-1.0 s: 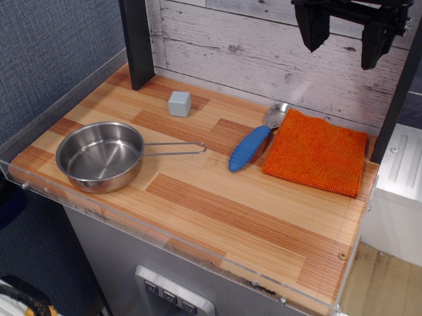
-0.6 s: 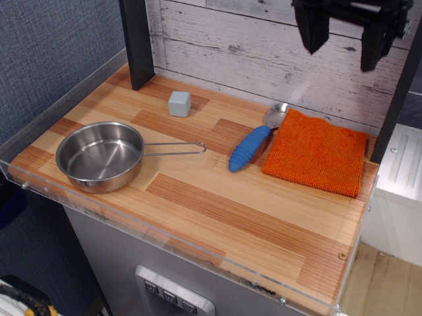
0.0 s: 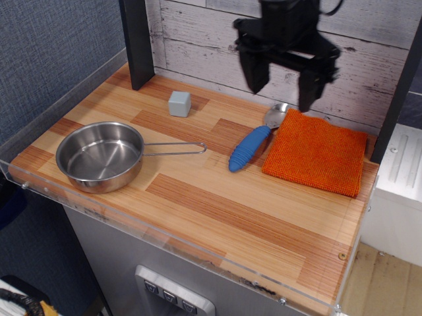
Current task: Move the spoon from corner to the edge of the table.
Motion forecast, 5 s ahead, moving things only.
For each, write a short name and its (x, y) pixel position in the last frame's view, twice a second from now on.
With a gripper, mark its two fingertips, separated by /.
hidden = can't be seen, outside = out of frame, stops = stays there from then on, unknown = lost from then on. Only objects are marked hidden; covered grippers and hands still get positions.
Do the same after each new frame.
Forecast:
spoon with blue handle: (258, 138) (258, 138) (258, 138) (258, 138) (258, 138) (258, 138) (260, 137) (268, 134) (279, 131) (284, 161) (255, 182)
black robot gripper: (256, 93)/(305, 111) (235, 109)/(280, 127) (233, 133)/(275, 151) (222, 141)/(262, 157) (218, 149)/(257, 167) (225, 154)/(256, 168) (233, 157)/(256, 168) (243, 158)/(269, 167) (256, 158)/(286, 167) (276, 200)/(314, 197) (271, 230)/(295, 206)

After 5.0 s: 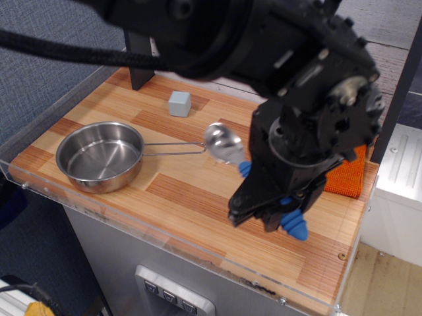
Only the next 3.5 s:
spoon with blue handle: (255, 182) (239, 204) (228, 224) (225, 231) stops
black robot gripper: (271, 230)/(295, 206) (261, 250)/(278, 224) (255, 264)/(269, 237) (257, 269)/(270, 239) (260, 272)/(278, 231) (265, 254)/(289, 206) (263, 225)/(291, 173) (259, 202)/(290, 148)

